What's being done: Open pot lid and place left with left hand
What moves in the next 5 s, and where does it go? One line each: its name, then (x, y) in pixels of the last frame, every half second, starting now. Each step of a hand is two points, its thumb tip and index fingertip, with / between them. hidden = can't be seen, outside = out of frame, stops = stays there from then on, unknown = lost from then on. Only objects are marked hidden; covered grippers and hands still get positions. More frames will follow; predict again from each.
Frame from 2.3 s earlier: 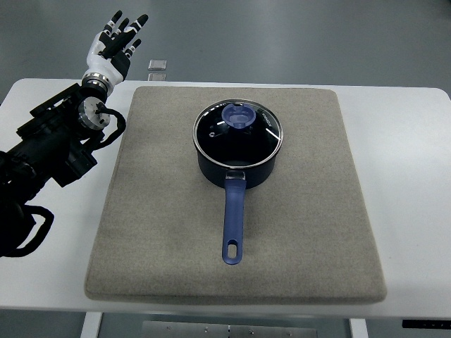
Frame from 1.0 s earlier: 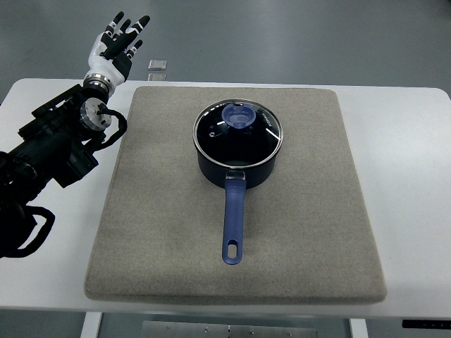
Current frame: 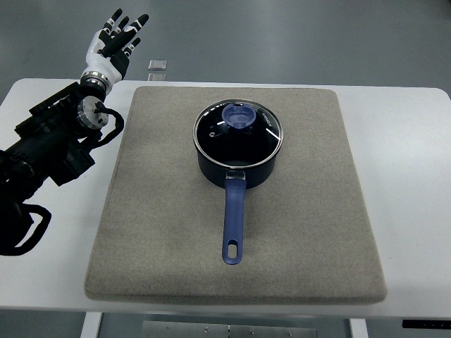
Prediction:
black and white robot hand: (147, 15)/(121, 10) (221, 10)/(192, 0) (247, 72)/(273, 6) (233, 90)/(271, 42) (218, 107)/(269, 77) (204, 124)/(266, 113) (207, 128)/(265, 115) (209, 132)/(264, 118) (213, 132)/(273, 118) (211, 134)/(268, 118) (215, 130)/(261, 118)

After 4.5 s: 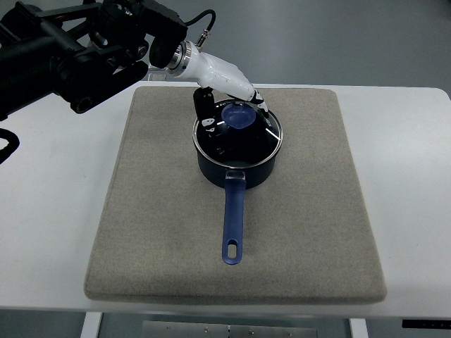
glass pot lid with blue knob: (237, 133) (237, 133) (236, 134) (235, 136) (235, 135) (228, 123) (184, 119) (140, 116) (147, 127) (153, 137) (153, 138)
black and white robot hand: (211, 134)/(268, 118) (215, 130)/(261, 118) (220, 127)/(256, 117) (221, 128)/(254, 117) (221, 127)/(254, 116) (213, 115)/(247, 103) (172, 113)/(201, 101) (130, 112)/(155, 99) (136, 125)/(160, 112) (143, 134)/(167, 122) (143, 136)/(166, 123)

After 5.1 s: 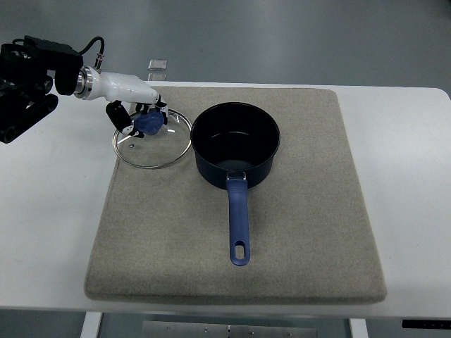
glass pot lid with blue knob: (152, 138) (155, 141) (162, 135) stops
black and white robot hand: (142, 136)/(166, 123) (145, 139)/(169, 127) (150, 134)/(174, 120) (151, 138)/(177, 121) (152, 135)/(188, 101) (168, 102)/(196, 51) (178, 40)/(150, 6) (171, 20)/(135, 0) (152, 18)/(121, 9) (136, 13)/(109, 12) (133, 13)/(107, 14)

